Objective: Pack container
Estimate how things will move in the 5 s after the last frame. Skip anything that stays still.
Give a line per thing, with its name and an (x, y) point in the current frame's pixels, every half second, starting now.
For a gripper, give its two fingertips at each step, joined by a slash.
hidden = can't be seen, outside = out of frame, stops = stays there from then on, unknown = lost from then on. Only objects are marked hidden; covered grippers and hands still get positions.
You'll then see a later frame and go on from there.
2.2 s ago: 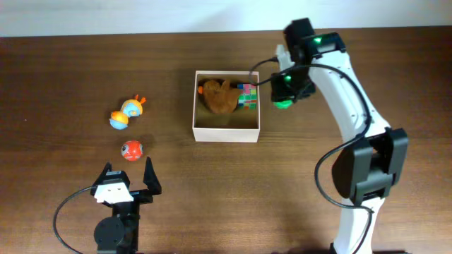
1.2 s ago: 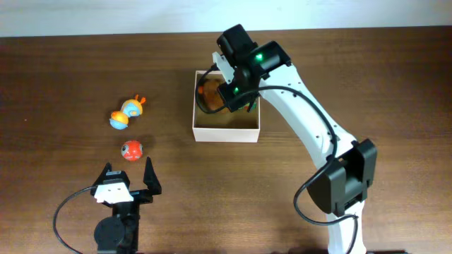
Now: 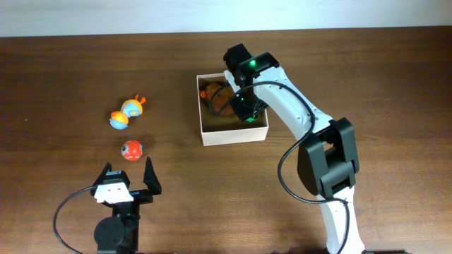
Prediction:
green round plastic toy: (248, 116) (247, 121) (246, 122) (246, 122) (243, 123) stops
robot's right gripper: (243, 116)/(254, 109) (240, 117)/(257, 107) (236, 122)/(253, 111) (212, 128)/(230, 116) (203, 118)/(224, 111) (200, 114)/(222, 110) (200, 114)/(222, 111) (212, 99)/(240, 96) (304, 71)/(340, 80) (350, 73)/(385, 88) (350, 73)/(384, 88)

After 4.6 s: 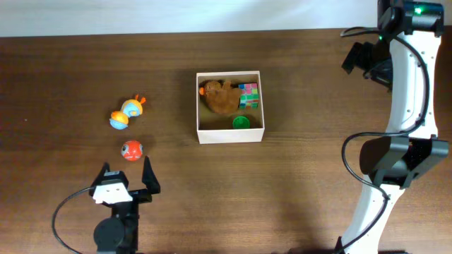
orange and blue duck toy: (127, 113) (127, 113) (127, 113) hidden (127, 113) (127, 113) (127, 113) (128, 113) (130, 115) (131, 113) (138, 96)
robot's left gripper: (108, 164)/(145, 158) (113, 158)/(151, 155) (97, 121)/(142, 121) (118, 119)/(157, 119) (127, 103)/(162, 103) (119, 99)/(153, 99) (118, 101)/(148, 101) (126, 110)/(148, 110) (137, 111)/(141, 111) (138, 112)/(138, 112) (137, 82)/(137, 82)

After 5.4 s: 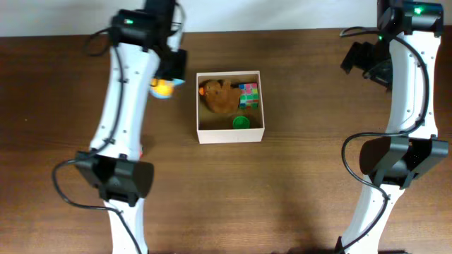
orange and blue duck toy: (167, 84) (188, 98) (208, 112) (221, 121) stops
robot's left gripper: (178, 75)/(179, 75) (229, 93)/(229, 94) (227, 110)/(227, 110) (221, 111)/(231, 119) (220, 108)/(231, 116) (184, 75)/(200, 82) (144, 110)/(158, 112) (124, 146)/(152, 147) (117, 150)/(150, 149) (125, 156)/(151, 154) (129, 155)/(143, 154)

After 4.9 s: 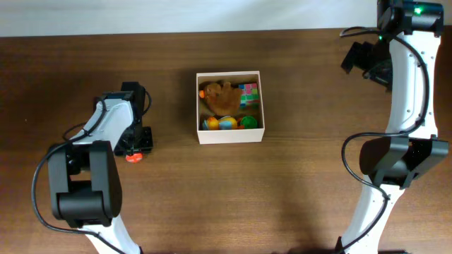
red patterned ball: (133, 152) (136, 151) (153, 114) (186, 92) (234, 104) (237, 104) (242, 115) (245, 122) stops
robot's left gripper: (129, 155)/(144, 154) (132, 154)/(146, 152) (141, 123)/(155, 121) (190, 92)/(201, 92) (239, 106)/(248, 112) (242, 97)/(251, 105) (240, 109)/(250, 117) (237, 107)/(254, 120) (237, 101)/(257, 115) (192, 67)/(223, 80) (145, 62)/(183, 70)

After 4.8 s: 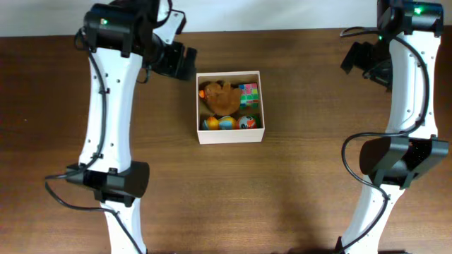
robot's left gripper: (159, 61)/(195, 70) (122, 94)/(164, 99) (111, 135)/(153, 127) (114, 169)/(148, 156) (109, 182)/(139, 166) (107, 190)/(140, 172) (107, 191)/(139, 172) (108, 184)/(145, 173) (125, 180)/(162, 184) (128, 188)/(164, 193) (129, 191)/(164, 196)

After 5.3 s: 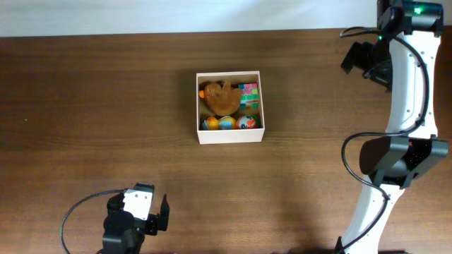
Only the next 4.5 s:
robot's right gripper: (349, 73)/(383, 89) (349, 73)/(383, 88) (350, 72)/(384, 88) (349, 57)/(390, 75) (319, 124)/(365, 132) (313, 119)/(358, 110) (318, 146)/(360, 140) (315, 156)/(353, 151) (311, 158)/(349, 152) (311, 158)/(349, 152)

